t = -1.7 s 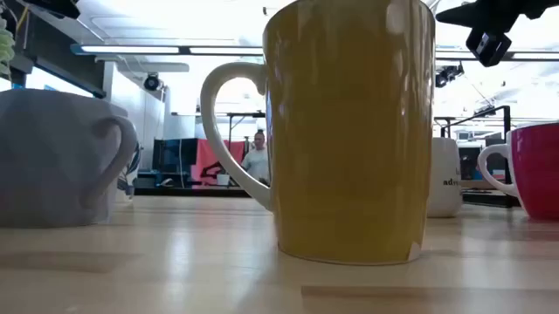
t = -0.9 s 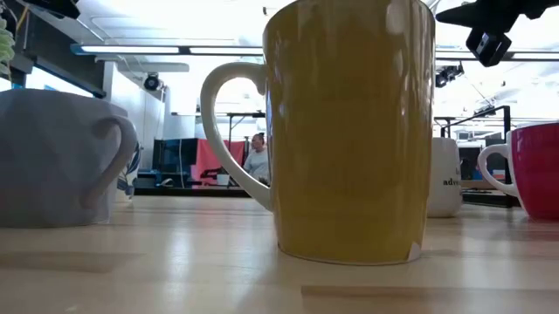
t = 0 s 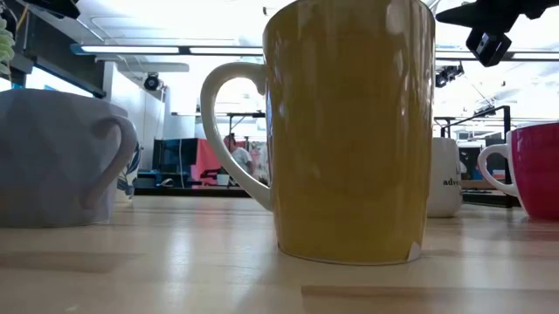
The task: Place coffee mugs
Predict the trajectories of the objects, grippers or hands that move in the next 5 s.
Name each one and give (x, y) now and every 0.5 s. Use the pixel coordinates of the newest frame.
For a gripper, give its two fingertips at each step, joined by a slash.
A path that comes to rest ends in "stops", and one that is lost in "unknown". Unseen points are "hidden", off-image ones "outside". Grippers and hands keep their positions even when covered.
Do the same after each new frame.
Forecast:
robot's left gripper: (76, 12)/outside (76, 12)/outside (76, 8)/outside (77, 10)/outside (104, 8)/outside outside (141, 3)/(148, 6) (152, 33)/(160, 35) (198, 27)/(201, 23) (243, 59)/(245, 55) (245, 66)/(247, 63)
robot's right gripper: (444, 19)/(438, 34) (444, 18)/(438, 34) (444, 19)/(438, 34) (443, 20)/(437, 35) (425, 28)/(421, 39) (402, 38)/(400, 45) (390, 40)/(389, 45) (385, 50)/(385, 53) (380, 42)/(380, 46) (360, 73)/(359, 76) (384, 131)/(380, 133)

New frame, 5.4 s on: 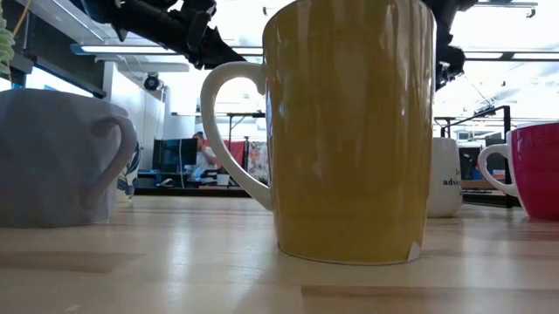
robot's left gripper: (245, 67)/(247, 63) (245, 67)/(247, 64) (246, 66)/(247, 63) (246, 66)/(247, 63) (245, 68)/(246, 65) (245, 85)/(247, 83) (237, 92)/(242, 92) stops
robot's right gripper: (391, 149)/(386, 149) (391, 172)/(387, 171) (391, 196)/(386, 194) (387, 195)/(386, 195) (371, 172)/(371, 172) (350, 128)/(350, 128) (351, 155)/(351, 155) (338, 165)/(338, 165) (338, 165)/(338, 165) (335, 164)/(335, 165) (328, 162)/(332, 163)

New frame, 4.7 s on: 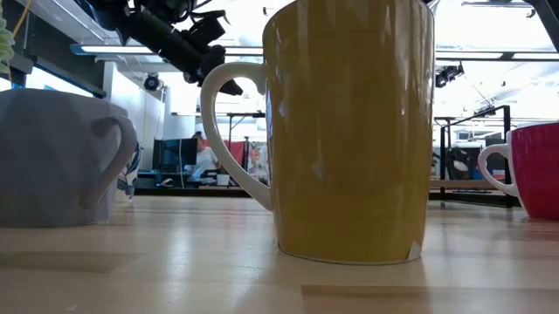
robot's left gripper: (238, 92)/(242, 92) (237, 93)/(242, 92) (237, 93)/(242, 93) (231, 102)/(235, 103) (228, 106)/(232, 106) (232, 104)/(237, 103) (194, 132)/(190, 127) (147, 86)/(143, 80) (124, 111)/(125, 112) (122, 139)/(121, 142) (128, 159)/(128, 162)
robot's right gripper: (333, 164)/(335, 164) (325, 161)/(330, 162) (316, 149)/(322, 151) (337, 88)/(341, 89) (396, 69)/(398, 70) (477, 92)/(477, 95) (458, 113)/(455, 117) (445, 98)/(442, 103) stops

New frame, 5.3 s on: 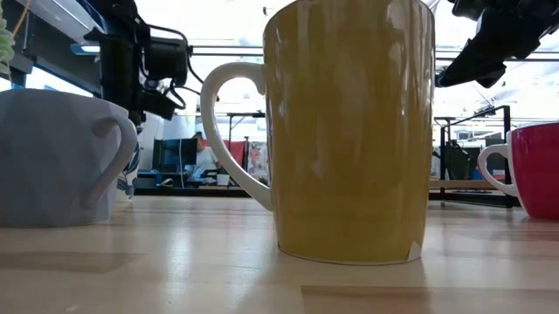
white mug with blue pattern: (114, 172) (126, 169) (150, 166) hidden hidden hidden hidden hidden hidden hidden hidden
robot's left gripper: (127, 166)/(126, 170) (134, 169)/(134, 169) (140, 169)/(140, 169) (211, 115)/(211, 115) (260, 81)/(260, 81) (289, 90)/(289, 90) (295, 102)/(295, 102) (299, 100)/(299, 100) (316, 88)/(316, 88) (328, 82)/(328, 82) (313, 140)/(313, 140)
robot's right gripper: (444, 96)/(441, 101) (442, 96)/(440, 101) (446, 96)/(443, 101) (445, 96)/(442, 101) (444, 100)/(441, 104) (444, 101)/(442, 105) (440, 96)/(438, 100) (426, 114)/(424, 117) (431, 124)/(429, 127) (438, 134)/(436, 136) (439, 134)/(437, 135)

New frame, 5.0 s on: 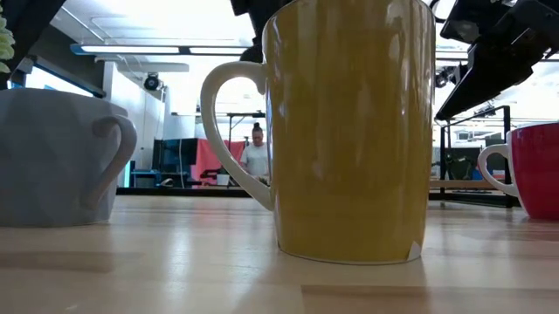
robot's left gripper: (313, 140)/(313, 140) (303, 154)/(303, 154) (301, 166)/(300, 166) (303, 165)/(299, 165) (303, 142)/(297, 141) (273, 97)/(265, 91) (199, 71)/(192, 63) (158, 54)/(152, 44) (175, 64)/(169, 56) stops
robot's right gripper: (439, 134)/(437, 135) (435, 128)/(432, 130) (435, 128)/(432, 130) (437, 130)/(434, 132) (438, 131)/(435, 133) (407, 123)/(405, 125) (354, 71)/(351, 73) (315, 91)/(313, 93) (322, 130)/(319, 132) (326, 134)/(322, 134) (327, 152)/(322, 152)

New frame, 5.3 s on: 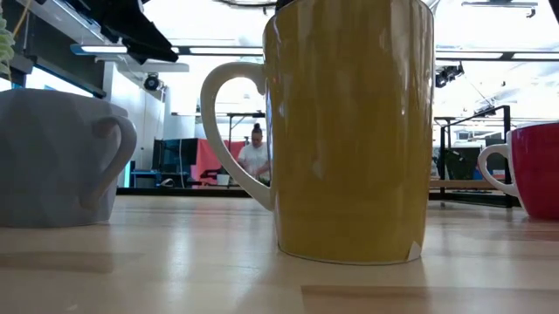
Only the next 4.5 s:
robot's left gripper: (178, 59)/(173, 49) (178, 59)/(173, 50) (178, 59)/(173, 50) (178, 61)/(173, 52) (178, 61)/(173, 53) (179, 60)/(174, 51) (179, 60)/(174, 51) (179, 60)/(174, 52) (182, 73)/(177, 66) (186, 71)/(181, 64)
robot's right gripper: (325, 184)/(320, 182) (315, 187)/(315, 187) (329, 110)/(329, 111) (325, 65)/(325, 65) (347, 100)/(347, 100) (333, 130)/(333, 130) (322, 145)/(322, 145) (333, 148)/(333, 148) (329, 153)/(329, 153) (328, 161)/(328, 161)

